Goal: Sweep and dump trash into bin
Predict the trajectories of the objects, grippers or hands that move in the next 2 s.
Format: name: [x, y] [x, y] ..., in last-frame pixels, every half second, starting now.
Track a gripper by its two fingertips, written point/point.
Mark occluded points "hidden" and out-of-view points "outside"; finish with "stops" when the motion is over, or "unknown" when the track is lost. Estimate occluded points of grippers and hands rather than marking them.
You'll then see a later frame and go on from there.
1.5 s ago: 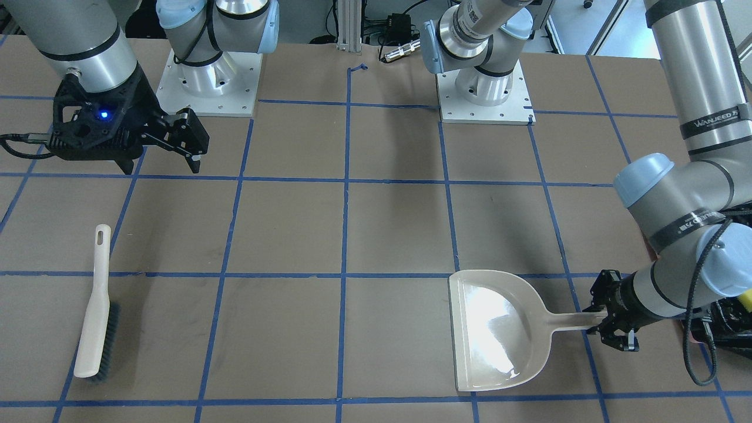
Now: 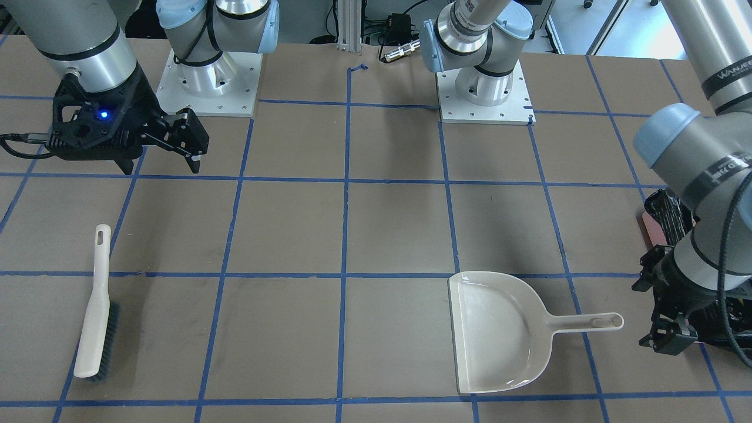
robot's left gripper: [636, 292]/[643, 343] [631, 284]/[612, 328] [612, 277]/[565, 303] [561, 264]/[505, 274] [531, 239]/[473, 239]

